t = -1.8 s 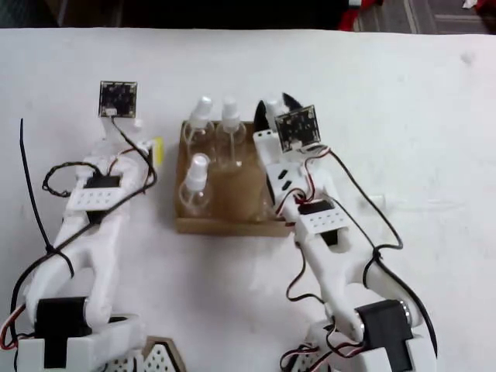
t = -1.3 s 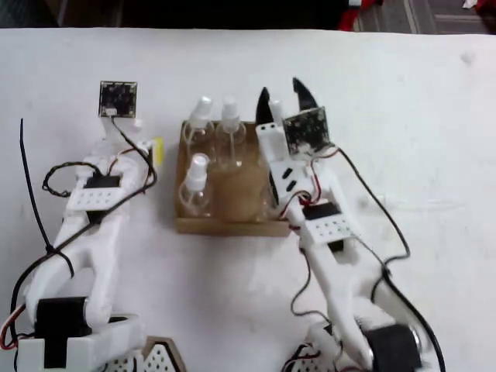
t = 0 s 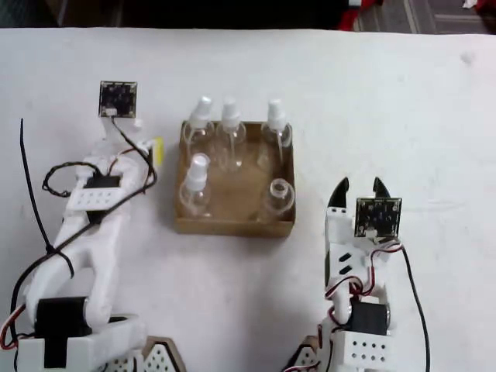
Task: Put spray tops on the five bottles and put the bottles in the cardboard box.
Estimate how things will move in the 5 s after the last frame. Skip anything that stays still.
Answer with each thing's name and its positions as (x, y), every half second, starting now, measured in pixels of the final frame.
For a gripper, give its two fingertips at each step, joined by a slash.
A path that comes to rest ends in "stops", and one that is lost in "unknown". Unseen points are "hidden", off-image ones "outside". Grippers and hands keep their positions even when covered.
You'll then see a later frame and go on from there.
white spray top with tube: (389, 204) (389, 204) (389, 204) (389, 204) (389, 204) (389, 204) (389, 204) (389, 204) (388, 204) (384, 202) (379, 194)
left gripper: (130, 160)/(159, 163) (131, 165)/(159, 167) (133, 166)/(161, 169) (133, 166)/(161, 169) (134, 168)/(161, 171) (134, 169)/(161, 172) (135, 170)/(162, 174) (135, 171)/(165, 172) (135, 171)/(173, 166) (136, 172)/(155, 174) (136, 172)/(153, 174)
right gripper: (346, 177)/(377, 177) (346, 177)/(377, 177) (349, 177)/(379, 177) (379, 177)/(410, 182) (427, 184)/(456, 198) (425, 183)/(460, 201) (423, 181)/(465, 204) (419, 181)/(466, 205) (407, 180)/(445, 198) (389, 176)/(400, 179) (372, 162)/(385, 162)

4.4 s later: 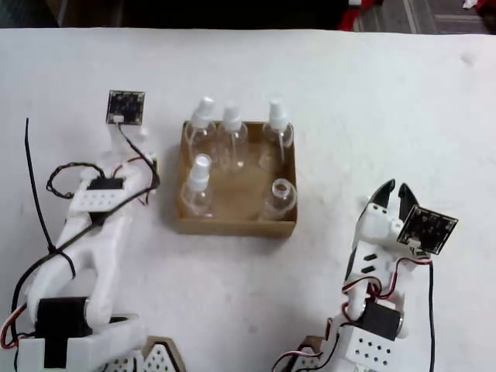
white spray top with tube: (386, 204) (378, 195) (381, 191) hidden hidden hidden hidden hidden hidden hidden hidden
right gripper: (394, 179)/(404, 183) (372, 163)/(384, 163) (374, 160)/(387, 159) (371, 177)/(383, 174) (371, 190)/(382, 184) (375, 196)/(386, 188) (378, 202)/(389, 192) (381, 201)/(393, 192) (384, 198)/(398, 190) stops

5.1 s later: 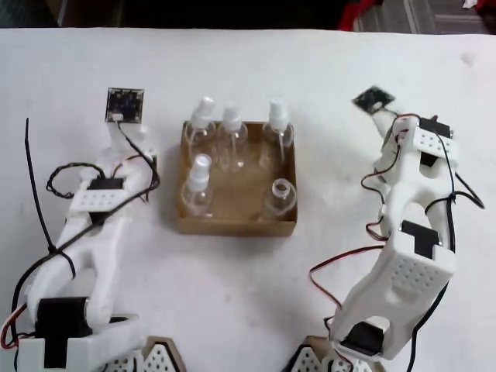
white spray top with tube: hidden hidden hidden hidden hidden (292, 125) (261, 130) (250, 138) (244, 150) (237, 150) (280, 143)
left gripper: (136, 170)/(151, 172) (136, 170)/(151, 172) (136, 170)/(151, 172) (136, 170)/(151, 172) (136, 170)/(151, 172) (133, 167)/(147, 169) (118, 152)/(128, 151) (110, 146)/(118, 145) stops
right gripper: (383, 195)/(400, 188) (377, 174)/(393, 173) (397, 124)/(414, 126) (356, 119)/(375, 117) (314, 113)/(336, 107) (275, 111)/(297, 101) (241, 122)/(261, 107) (229, 132)/(247, 115) (223, 146)/(240, 127) (217, 144)/(233, 127) (265, 128)/(284, 121)

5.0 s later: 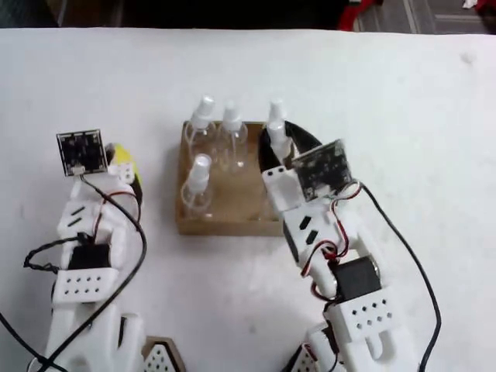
white spray top with tube: (280, 143) (278, 159) (277, 165) (293, 173) (288, 179) (289, 179) (288, 180) (283, 181) stops
left gripper: (109, 144)/(116, 143) (109, 144)/(116, 143) (109, 144)/(116, 143) (109, 144)/(116, 143) (109, 144)/(116, 143) (109, 144)/(116, 143) (107, 144)/(114, 143) (85, 137)/(92, 135) (46, 112)/(53, 112) (66, 173)/(74, 174) (101, 239)/(108, 239)
right gripper: (265, 128)/(284, 121) (263, 146)/(281, 140) (263, 152)/(281, 146) (279, 160)/(298, 155) (277, 166)/(297, 161) (278, 167)/(300, 160) (292, 160)/(319, 151) (361, 147)/(402, 139) (416, 215)/(468, 212) (372, 235)/(410, 232) (362, 241)/(396, 239)

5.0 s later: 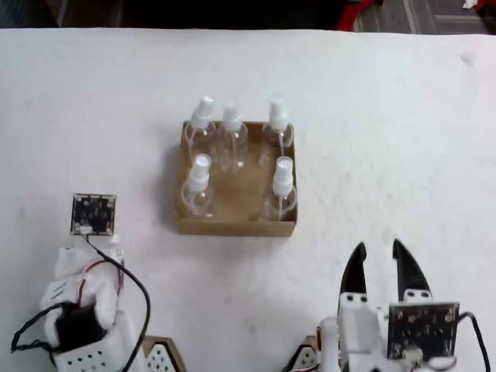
left gripper: (101, 239)/(108, 239) (128, 236)/(136, 235) (128, 243)/(136, 242) (129, 250)/(137, 248) stops
right gripper: (362, 241)/(396, 239) (333, 231)/(363, 228) (336, 242)/(363, 242) (338, 254)/(364, 256) (339, 258)/(364, 261) stops

